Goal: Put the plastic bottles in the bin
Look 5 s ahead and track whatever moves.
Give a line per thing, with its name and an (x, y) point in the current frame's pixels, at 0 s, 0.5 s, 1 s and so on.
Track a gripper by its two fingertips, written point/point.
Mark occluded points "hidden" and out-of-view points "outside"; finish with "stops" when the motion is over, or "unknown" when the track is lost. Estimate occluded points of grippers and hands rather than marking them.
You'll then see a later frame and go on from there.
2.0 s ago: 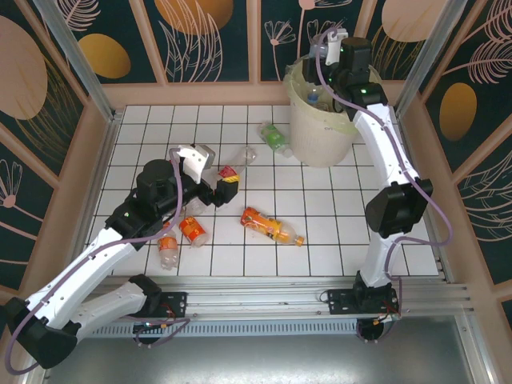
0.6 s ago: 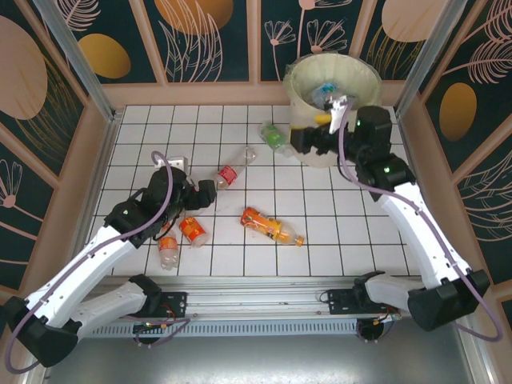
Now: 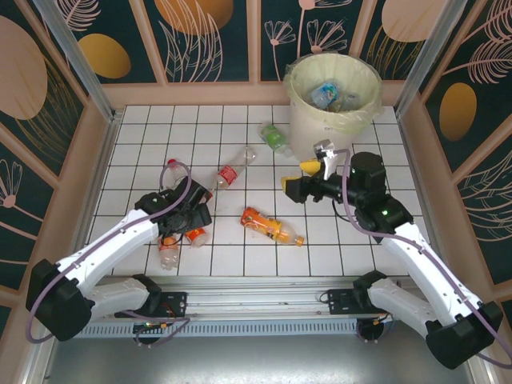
short bottle with orange label and gold cap: (190, 227) (190, 227) (191, 227) (198, 206) (221, 169) (243, 156) (253, 159) (254, 159) (267, 150) (307, 119) (335, 89)
left gripper: (205, 214)/(178, 213) (206, 224)/(179, 230) (204, 228)/(182, 237) (208, 210)/(189, 214) (229, 185)/(212, 181) (248, 180)/(231, 170) (256, 184)/(238, 171) (258, 187)/(240, 169) (251, 187)/(230, 168) (227, 192)/(201, 180) (208, 208)/(180, 197)
right gripper: (282, 180)/(300, 166) (283, 186)/(301, 170) (284, 189)/(302, 171) (284, 187)/(302, 171) (283, 174)/(299, 166) (269, 162)/(283, 159) (251, 157)/(264, 154) (245, 156)/(259, 152) (258, 147)/(274, 142) (295, 116)/(315, 110) (323, 86)/(343, 81)

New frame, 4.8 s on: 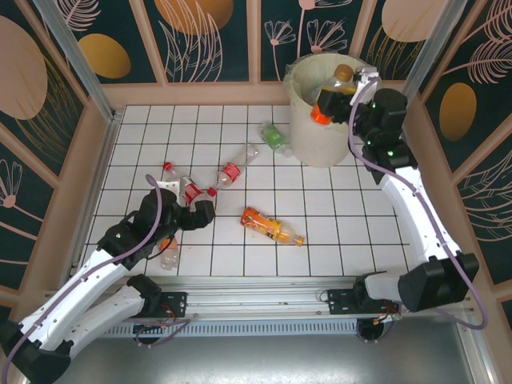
short bottle with orange label and gold cap: (331, 95) (339, 81) (342, 104) hidden (349, 104) stops
clear bottle with orange cap: (168, 246) (168, 246) (168, 246) (168, 246) (168, 246) (169, 246) (173, 244) (192, 206) (228, 166) (253, 153) (261, 151)
left gripper: (211, 205)/(184, 192) (204, 212)/(175, 202) (202, 214)/(173, 205) (194, 228)/(163, 223) (191, 241)/(157, 241) (190, 247)/(157, 249) (186, 247)/(164, 249) (203, 215)/(185, 214) (238, 184)/(220, 177) (259, 178)/(242, 166) (267, 178)/(249, 163)
right gripper: (319, 92)/(339, 86) (328, 79)/(347, 74) (325, 80)/(352, 75) (311, 112)/(335, 103) (281, 162)/(295, 148) (271, 184)/(282, 166) (272, 184)/(283, 166) (278, 170)/(295, 161) (281, 154)/(298, 153) (275, 149)/(290, 148) (268, 147)/(282, 146)

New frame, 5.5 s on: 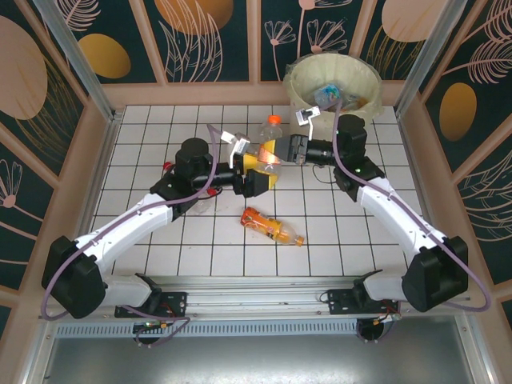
clear bottle with orange cap: (270, 148) (301, 127) (336, 80) (341, 77) (335, 87) (322, 99) stops
left gripper: (276, 178)/(257, 160) (262, 164)/(244, 146) (260, 169)/(240, 155) (254, 182)/(234, 171) (246, 187)/(223, 176) (248, 176)/(224, 165) (266, 154)/(243, 145) (280, 142)/(257, 136) (271, 160)/(246, 153) (260, 175)/(234, 167) (251, 175)/(226, 164)
right gripper: (261, 146)/(274, 144) (292, 126)/(309, 123) (324, 82)/(345, 76) (329, 77)/(350, 73) (327, 87)/(352, 82) (324, 108)/(350, 103) (319, 148)/(344, 144) (310, 177)/(333, 172) (305, 184)/(327, 179) stops

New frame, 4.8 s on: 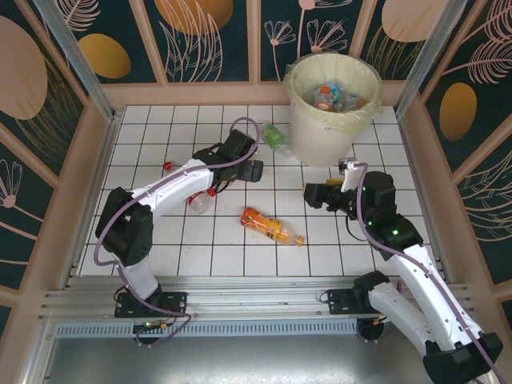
clear cola bottle with red label: (235, 167) (235, 168) (238, 171) (235, 164) (248, 156) (270, 170) (277, 174) (289, 162) (339, 98) (356, 76) (366, 66)
left gripper: (256, 174)/(230, 165) (242, 178)/(221, 162) (241, 181)/(226, 170) (241, 173)/(225, 165) (254, 166)/(238, 159) (274, 184)/(258, 170) (281, 189)/(262, 174) (274, 182)/(260, 166) (251, 175)/(230, 150) (245, 186)/(223, 160) (243, 192)/(221, 164)
right gripper: (304, 187)/(326, 181) (304, 189)/(327, 182) (304, 189)/(327, 182) (304, 184)/(326, 179) (290, 161)/(309, 161) (274, 149)/(290, 153) (275, 149)/(290, 152) (289, 138)/(306, 139) (336, 83)/(357, 79) (352, 58)/(372, 56) (363, 46)/(382, 46)

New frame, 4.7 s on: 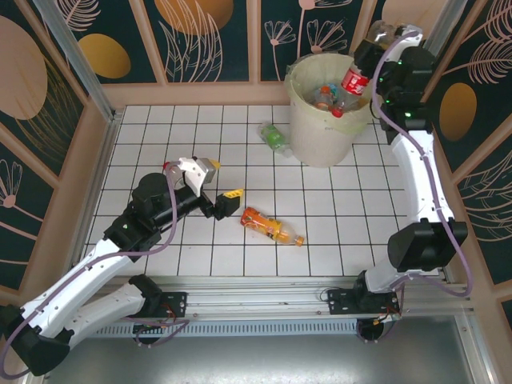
clear cola bottle with red label: (362, 67) (369, 66) (351, 89) (338, 99) stops
tall orange juice bottle: (270, 226) (270, 226) (270, 226) (270, 226) (270, 226) (270, 226) (270, 226) (270, 226) (270, 227) (270, 229) (276, 214)
left gripper: (243, 190)/(220, 164) (243, 193)/(222, 165) (239, 190)/(215, 163) (241, 190)/(216, 162) (244, 191)/(222, 159) (243, 203)/(225, 167) (244, 207)/(228, 170) (244, 207)/(228, 170) (241, 206)/(223, 169) (238, 202)/(218, 168) (236, 202)/(214, 167)
right gripper: (358, 48)/(378, 46) (366, 45)/(385, 46) (354, 54)/(380, 50) (347, 69)/(372, 63) (306, 139)/(330, 129) (276, 208)/(293, 192) (259, 231)/(273, 210) (257, 234)/(272, 213) (259, 234)/(273, 216) (262, 233)/(274, 220) (267, 216)/(280, 205)

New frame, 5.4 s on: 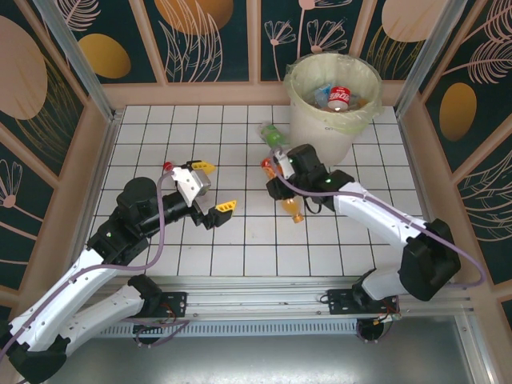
tall orange juice bottle: (282, 189) (298, 134) (330, 79) (331, 54) (324, 54) (313, 70) (305, 82) stops
left gripper: (236, 202)/(214, 167) (236, 202)/(214, 167) (236, 195)/(213, 164) (235, 186)/(209, 162) (235, 186)/(209, 162) (236, 188)/(210, 163) stops
right gripper: (271, 188)/(288, 180) (286, 134)/(306, 130) (316, 79)/(339, 76) (318, 54)/(341, 53) (312, 52)/(336, 51) (314, 59)/(340, 56) (310, 73)/(338, 69) (286, 110)/(311, 103) (269, 134)/(290, 122) (263, 147)/(283, 131) (262, 145)/(282, 130)

